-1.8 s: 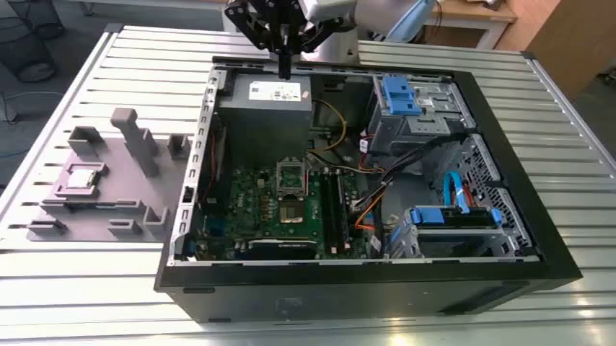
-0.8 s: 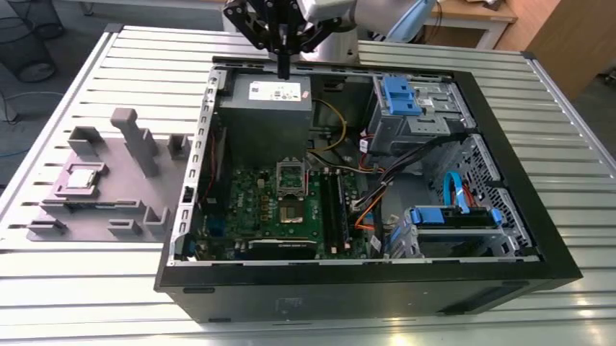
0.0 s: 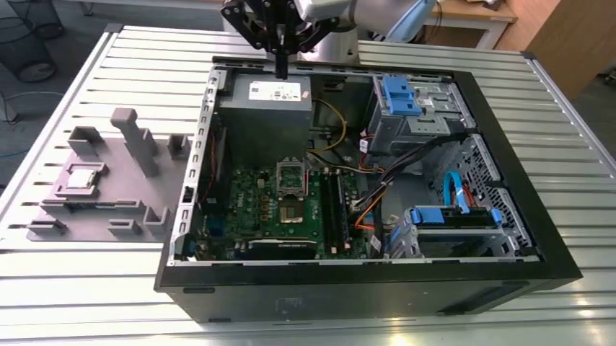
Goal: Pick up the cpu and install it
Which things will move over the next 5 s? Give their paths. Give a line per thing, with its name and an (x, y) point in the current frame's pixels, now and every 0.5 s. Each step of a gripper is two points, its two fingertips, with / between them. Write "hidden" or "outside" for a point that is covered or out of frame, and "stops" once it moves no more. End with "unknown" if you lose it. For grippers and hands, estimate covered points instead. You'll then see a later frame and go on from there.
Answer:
gripper: (283, 79)/(283, 79) (281, 79)/(280, 79) (277, 79)/(277, 79) (273, 79)/(273, 79) (269, 79)/(269, 79) (264, 79)/(264, 79) (259, 79)/(258, 79) (253, 78)/(253, 78) (247, 78)/(247, 78) (242, 78)/(241, 78) (236, 78)/(235, 78)

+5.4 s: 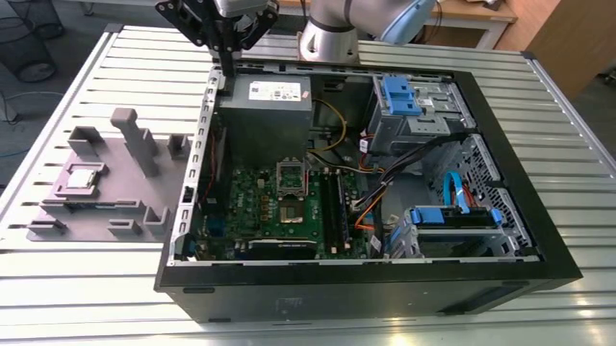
gripper: (231, 78)/(230, 78) (224, 78)/(224, 78) (218, 78)/(217, 78) (211, 78)/(210, 78) (204, 78)/(204, 78) (197, 78)/(197, 78) (190, 78)/(190, 77) (183, 77)/(182, 77) (175, 77)/(175, 77) (168, 77)/(168, 77) (161, 77)/(160, 77)

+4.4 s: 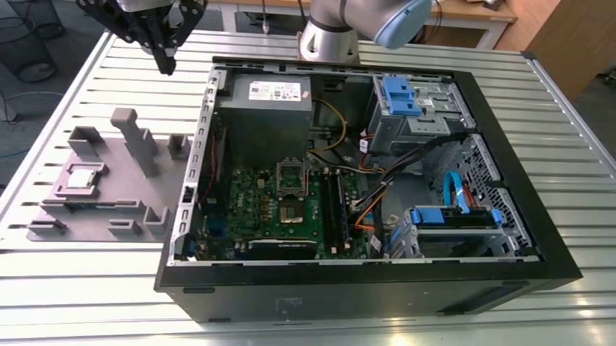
gripper: (170, 77)/(169, 77) (162, 77)/(162, 77) (155, 77)/(154, 77) (147, 77)/(147, 77) (140, 77)/(140, 77) (134, 77)/(133, 77) (128, 77)/(127, 77) (122, 77)/(121, 77) (116, 77)/(115, 77) (109, 76)/(109, 76) (102, 76)/(101, 76)

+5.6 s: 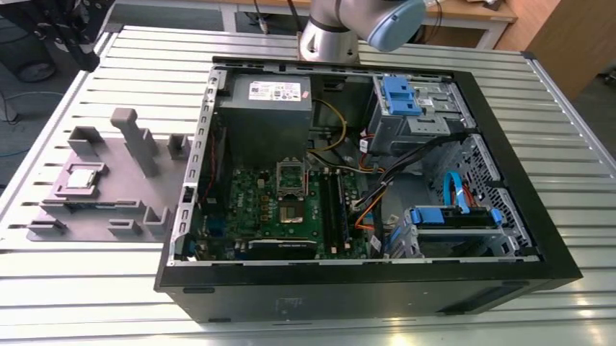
gripper: (93, 76)/(92, 76) (85, 76)/(84, 76) (77, 76)/(76, 76) (69, 76)/(69, 76) (65, 77)/(64, 77) (64, 77)/(64, 77) (65, 77)/(64, 77) (67, 80)/(66, 80) stops

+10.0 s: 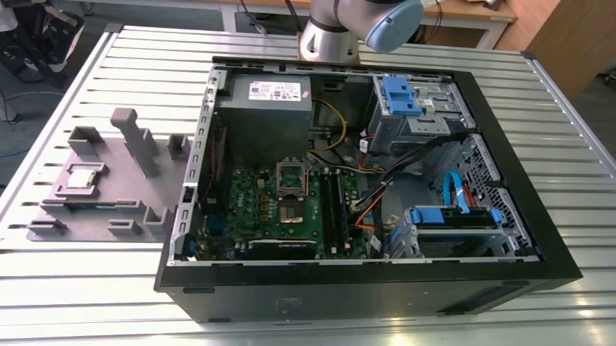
gripper: (65, 94)/(65, 94) (65, 95)/(64, 95) (65, 97)/(64, 97) (64, 98)/(64, 98) (64, 99)/(64, 99) (64, 101)/(63, 101) (63, 103)/(63, 103) (65, 107)/(64, 107) (66, 110)/(66, 110) (67, 112)/(67, 112) (68, 114)/(68, 114)

